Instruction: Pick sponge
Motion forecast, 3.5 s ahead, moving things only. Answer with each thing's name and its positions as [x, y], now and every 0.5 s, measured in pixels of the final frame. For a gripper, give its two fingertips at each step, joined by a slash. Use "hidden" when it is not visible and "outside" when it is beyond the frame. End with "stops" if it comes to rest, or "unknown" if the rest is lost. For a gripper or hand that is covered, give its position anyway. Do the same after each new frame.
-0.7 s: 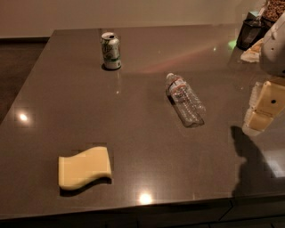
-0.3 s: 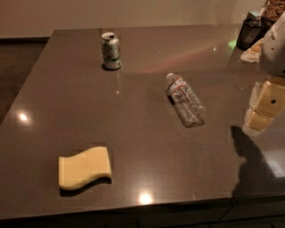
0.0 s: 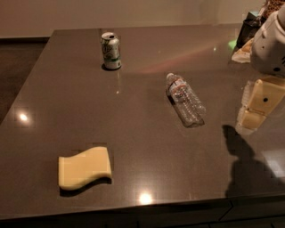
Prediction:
robot gripper: [242, 132]/[233, 60] [205, 140]/[195, 69] [172, 157]/[160, 84] [143, 178]/[128, 103] [125, 197]/[110, 120] [110, 205]/[98, 131] [103, 189]/[96, 139] [101, 177]/[97, 147]

